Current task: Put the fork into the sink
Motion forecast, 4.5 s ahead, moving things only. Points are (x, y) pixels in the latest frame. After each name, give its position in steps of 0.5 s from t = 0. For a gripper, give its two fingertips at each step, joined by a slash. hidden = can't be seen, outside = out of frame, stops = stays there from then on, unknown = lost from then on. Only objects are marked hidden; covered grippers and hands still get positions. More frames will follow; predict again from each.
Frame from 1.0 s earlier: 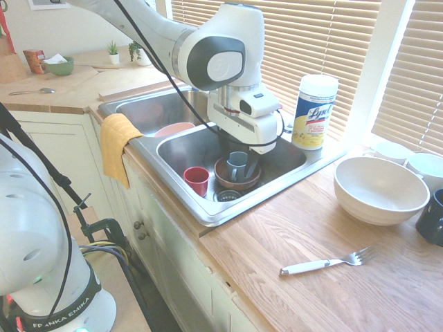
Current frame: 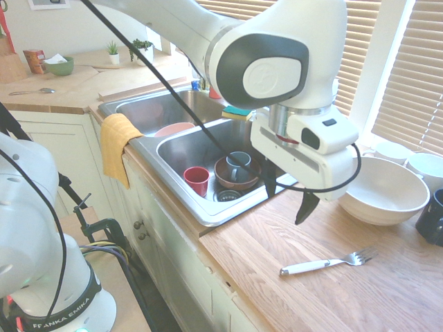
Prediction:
white-handled fork: (329, 263) (329, 263) (329, 263) (328, 262) (327, 261) (324, 255) (334, 237) (273, 142) (255, 158) (239, 183)
gripper: (301, 225)/(274, 200) (310, 258)/(283, 229) (324, 267)/(298, 236) (323, 270)/(303, 245) (317, 265)/(307, 251) (314, 260)/(312, 257) (323, 232)/(322, 230) (268, 137)/(266, 137) (234, 160)/(233, 159) (231, 186)/(230, 186)

